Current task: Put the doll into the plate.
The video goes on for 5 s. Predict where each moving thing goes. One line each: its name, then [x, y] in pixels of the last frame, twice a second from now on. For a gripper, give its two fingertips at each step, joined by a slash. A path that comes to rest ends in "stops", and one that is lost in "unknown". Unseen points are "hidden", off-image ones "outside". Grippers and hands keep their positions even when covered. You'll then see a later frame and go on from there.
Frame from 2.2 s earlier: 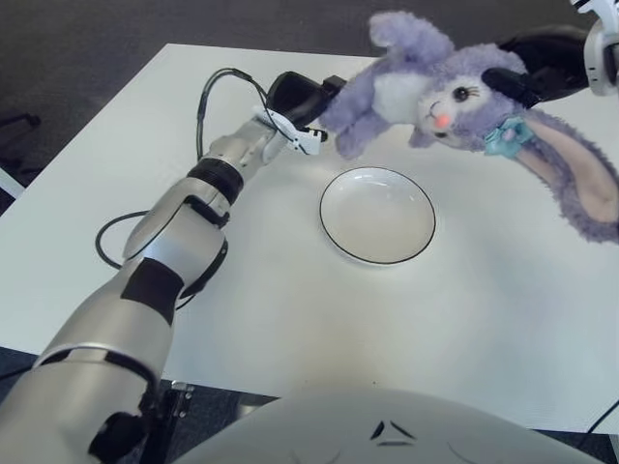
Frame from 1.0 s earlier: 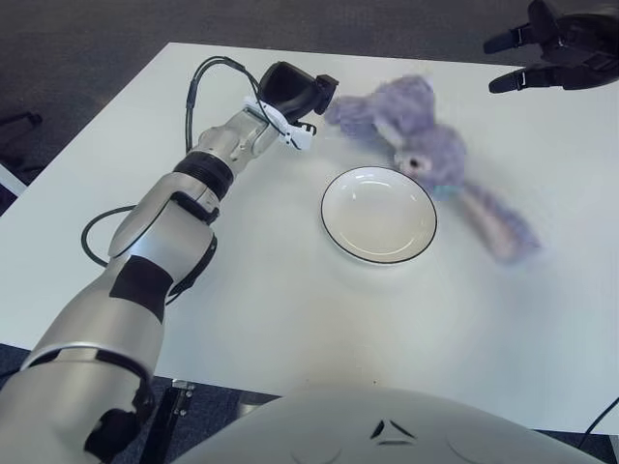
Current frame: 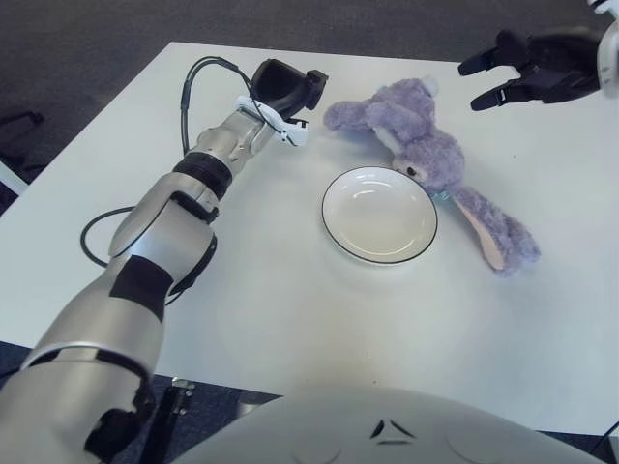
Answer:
purple plush rabbit doll: [429, 157] [429, 157] [429, 157] [429, 157] [428, 155] [426, 154] [425, 152] [428, 148] [437, 142] [443, 140] [445, 139]
left gripper: [308, 125]/[311, 106] [303, 122]/[307, 103] [309, 127]/[313, 108] [311, 130]/[315, 110] [311, 132]/[315, 113] [311, 134]/[315, 116] [311, 137]/[316, 118] [311, 139]/[316, 120] stops
right gripper: [471, 105]/[458, 71] [455, 120]/[448, 101] [432, 159]/[427, 113] [427, 170]/[420, 118] [422, 175]/[416, 122] [418, 179]/[412, 126] [414, 181]/[410, 129] [415, 173]/[417, 124] [423, 162]/[431, 118] [431, 158]/[441, 116] [434, 157]/[445, 117]

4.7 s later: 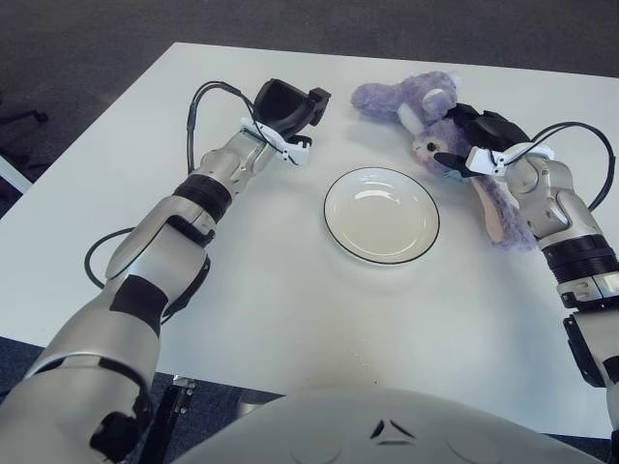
purple plush rabbit doll: [445, 139] [445, 139] [453, 140] [455, 142] [457, 143] [457, 144] [446, 153] [438, 136] [433, 113] [427, 90] [414, 113]
left gripper: [309, 141]/[314, 124] [312, 141]/[317, 124] [314, 141]/[319, 124] [314, 141]/[319, 124] [314, 143]/[319, 124] [314, 143]/[318, 125] [314, 142]/[318, 123] [310, 145]/[314, 126] [306, 148]/[308, 129] [301, 151]/[302, 133] [300, 152]/[301, 133]
right gripper: [433, 157]/[444, 116] [434, 157]/[446, 117] [445, 158]/[459, 123] [450, 162]/[461, 131] [453, 163]/[462, 132] [454, 162]/[464, 131] [454, 151]/[459, 127] [464, 121]/[458, 111] [476, 86]/[459, 91] [488, 52]/[459, 72] [476, 76]/[444, 83]

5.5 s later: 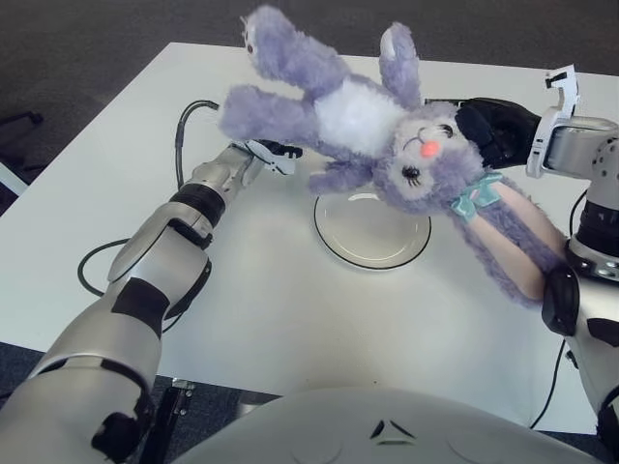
purple plush rabbit doll: [399, 147] [405, 155] [409, 165] [414, 178] [420, 208] [422, 213] [422, 209] [421, 204] [411, 201] stops
right gripper: [458, 114]/[426, 102] [459, 121]/[433, 111] [463, 132]/[436, 125] [467, 144]/[438, 137] [457, 177]/[440, 158] [456, 183]/[437, 161] [454, 182]/[439, 164] [453, 178]/[440, 166] [450, 160]/[420, 160] [453, 159]/[417, 149] [471, 138]/[442, 113]

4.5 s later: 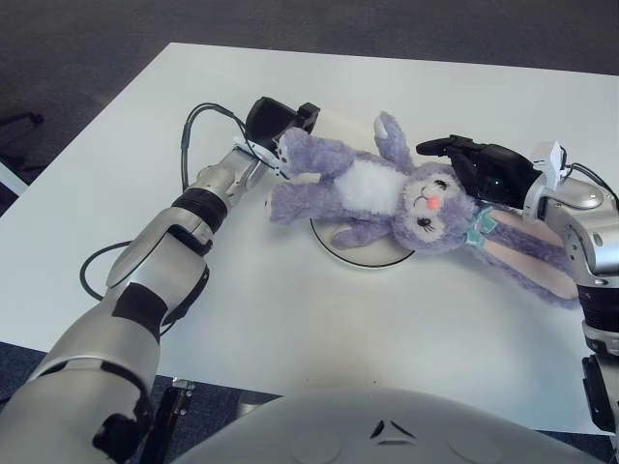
purple plush rabbit doll: [411, 201] [412, 201] [413, 202] [413, 202] [413, 203] [414, 203] [411, 203] [405, 202] [395, 201] [386, 200] [384, 200]
left gripper: [302, 158]/[307, 135] [304, 159]/[310, 136] [306, 161]/[313, 137] [301, 162]/[306, 139] [285, 161]/[287, 142] [269, 160]/[267, 146] [256, 155]/[255, 144] [245, 146]/[248, 139] [244, 143]/[248, 137] [248, 144]/[253, 138] [255, 147]/[259, 142]
right gripper: [453, 159]/[417, 149] [471, 138]/[442, 113] [490, 117]/[467, 77] [506, 107]/[492, 60] [518, 115]/[518, 72] [530, 122]/[544, 83] [524, 139]/[542, 107] [505, 163]/[522, 139] [484, 178]/[502, 155] [473, 184]/[491, 160] [470, 188]/[487, 161]

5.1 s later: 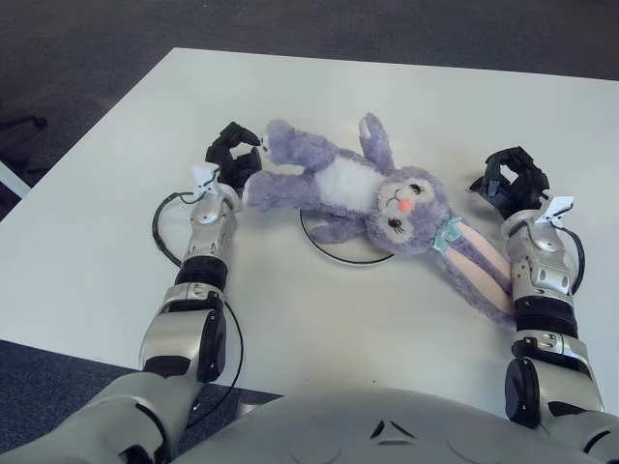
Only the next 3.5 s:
left gripper: [256, 148]/[260, 143] [258, 153]/[261, 148] [259, 156]/[263, 149] [261, 155]/[264, 148] [262, 155]/[264, 147] stops
right gripper: [470, 188]/[486, 161] [466, 189]/[480, 164] [465, 191]/[473, 167] [466, 190]/[475, 162] [467, 189]/[478, 158] [466, 190]/[476, 158] [465, 191]/[473, 160] [463, 192]/[471, 162]

